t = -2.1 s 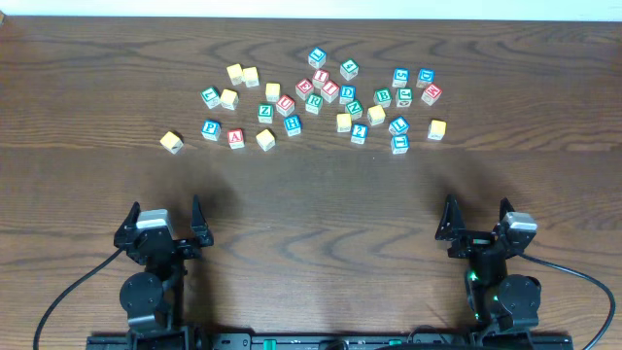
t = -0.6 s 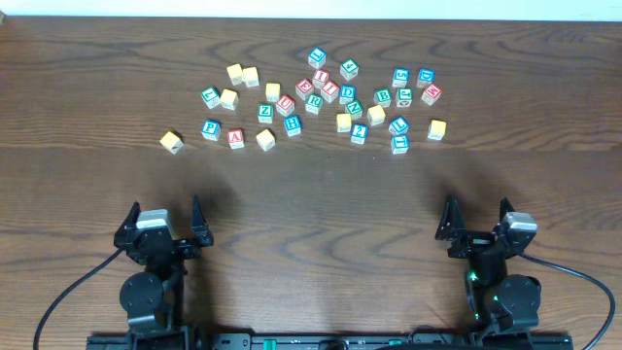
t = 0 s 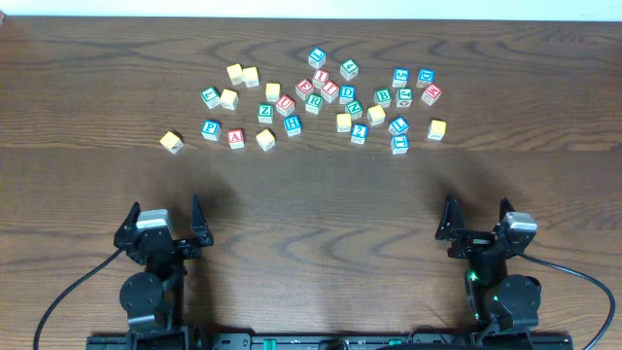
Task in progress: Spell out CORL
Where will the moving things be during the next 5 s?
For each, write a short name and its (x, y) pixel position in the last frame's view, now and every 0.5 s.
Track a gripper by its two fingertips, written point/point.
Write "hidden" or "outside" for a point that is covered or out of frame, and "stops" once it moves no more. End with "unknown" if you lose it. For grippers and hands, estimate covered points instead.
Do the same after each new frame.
robot's left gripper: (140, 204)/(195, 198) (155, 198)/(209, 198) (154, 144)/(211, 152) (158, 39)/(210, 45) (159, 76)/(208, 70) (147, 84)/(196, 75) (137, 85)/(188, 77) (138, 88)/(189, 80) (146, 83)/(196, 75) (185, 88)/(231, 84) (210, 81)/(253, 79)
robot's right gripper: (451, 195)/(500, 199) (451, 195)/(500, 199) (451, 195)/(500, 199) (450, 195)/(500, 199) (445, 196)/(492, 199) (433, 190)/(477, 188) (413, 112)/(459, 108) (375, 78)/(420, 69) (357, 97)/(399, 85) (357, 104)/(400, 96) (365, 97)/(409, 91)

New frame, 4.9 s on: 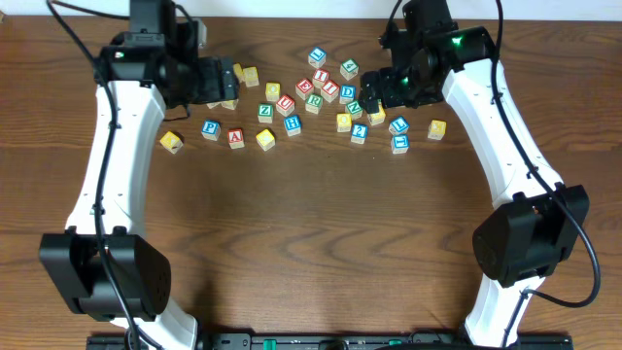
yellow C block: (265, 140) (265, 140) (265, 140) (265, 140) (265, 140) (265, 140) (265, 140) hidden (266, 151) (270, 165) (289, 171)
robot's left gripper: (196, 88)/(239, 85) (238, 66)/(282, 63) (235, 75)/(272, 73) (244, 99)/(277, 98) (252, 123)/(274, 141) (257, 127)/(277, 147) (259, 128)/(276, 143) (262, 140)/(271, 148) (256, 158)/(268, 160) (264, 170)/(276, 168) (288, 175)/(298, 176)
robot's right gripper: (362, 101)/(405, 95) (388, 84)/(433, 82) (403, 80)/(450, 80) (403, 81)/(450, 81) (402, 93)/(448, 93) (401, 98)/(447, 98) stops

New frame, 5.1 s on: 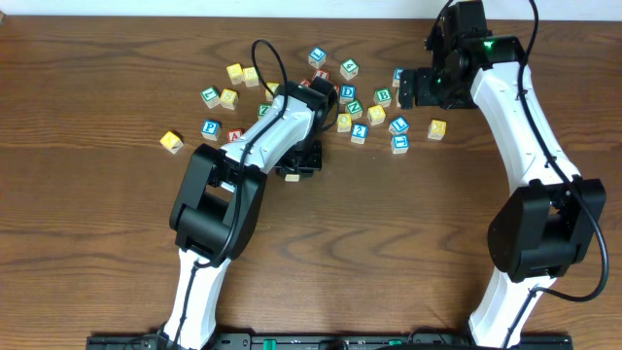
yellow O block: (343, 122) (343, 122) (343, 122) (343, 122) (343, 122) (343, 122) (343, 122) (343, 122) (343, 122) (342, 124) (330, 142)
robot's left gripper: (287, 175)/(298, 176) (277, 172)/(294, 174) (279, 165)/(297, 168) (255, 116)/(275, 117) (148, 97)/(170, 89) stops
robot's right gripper: (401, 98)/(447, 98) (401, 96)/(446, 96) (401, 95)/(446, 95) (395, 91)/(436, 91) (333, 75)/(363, 73) (333, 103)/(358, 103) (332, 112)/(354, 113) (334, 115)/(354, 116) (335, 116)/(351, 117) (340, 121)/(348, 121) (322, 147)/(329, 146)

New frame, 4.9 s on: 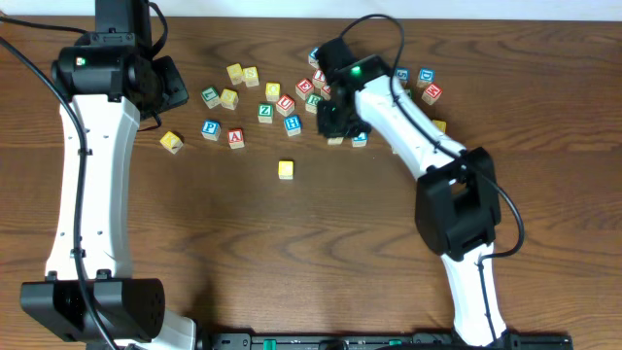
yellow O block: (335, 135) (310, 171) stops
robot's left gripper: (148, 101)/(171, 93) (148, 101)/(171, 94) (148, 101)/(171, 94) (148, 101)/(171, 94) (148, 101)/(171, 94) (210, 83)/(232, 79) (307, 86)/(326, 91) (305, 94)/(324, 101) (304, 95)/(323, 102) (308, 98)/(320, 103) (305, 98)/(316, 102)
robot's right gripper: (330, 135)/(337, 135) (305, 171)/(313, 170) (300, 170)/(312, 169) (299, 171)/(316, 170) (320, 111)/(341, 111) (380, 86)/(404, 90) (408, 92)/(433, 98) (411, 96)/(437, 101) stops

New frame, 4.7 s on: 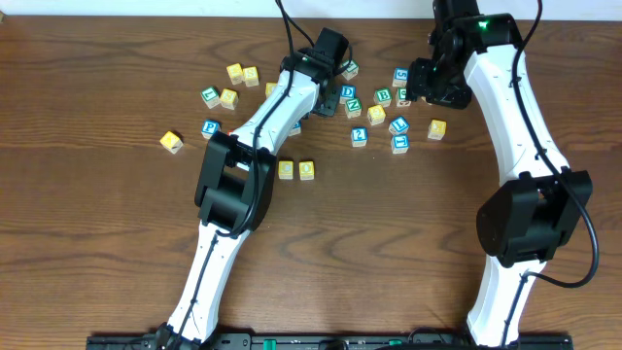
blue L block: (398, 126) (398, 126) (398, 126) (398, 126) (398, 126) (398, 126) (398, 126) (401, 126) (405, 126) (376, 129) (353, 148)
robot's left gripper: (309, 98)/(320, 103) (302, 101)/(314, 103) (324, 154)/(335, 154) (320, 164)/(331, 164) (318, 164)/(333, 164) (288, 101)/(305, 100) (165, 94)/(182, 86) stops
robot's right gripper: (409, 96)/(439, 101) (409, 95)/(441, 100) (408, 94)/(443, 100) (408, 94)/(443, 100) (408, 94)/(443, 100) (406, 93)/(444, 97) (392, 122)/(418, 116) (394, 128)/(408, 124) (399, 131)/(408, 130) (376, 112)/(385, 111) (340, 164)/(349, 162)

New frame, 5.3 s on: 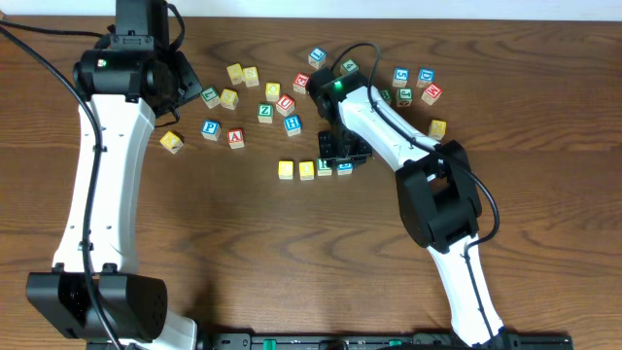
yellow C block: (286, 170) (286, 170) (286, 170) (286, 170) (286, 170) (286, 170) (289, 170) (296, 169) stops
robot's left gripper: (165, 95)/(183, 87) (165, 95)/(183, 87) (194, 134)/(195, 133) (245, 159)/(247, 159) (254, 170)/(255, 169) (274, 169)/(275, 169) (282, 166)/(284, 166) (289, 165)/(290, 165) (289, 164)/(290, 164) (263, 160)/(264, 160) (259, 160)/(261, 160)
robot's right gripper: (337, 167)/(352, 166) (336, 165)/(351, 163) (375, 135)/(375, 135) (365, 159)/(365, 159) (362, 165)/(362, 165) (357, 167)/(357, 167) (350, 167)/(350, 167) (350, 168)/(350, 168) (356, 155)/(356, 155) (327, 138)/(327, 138) (331, 151)/(332, 151)

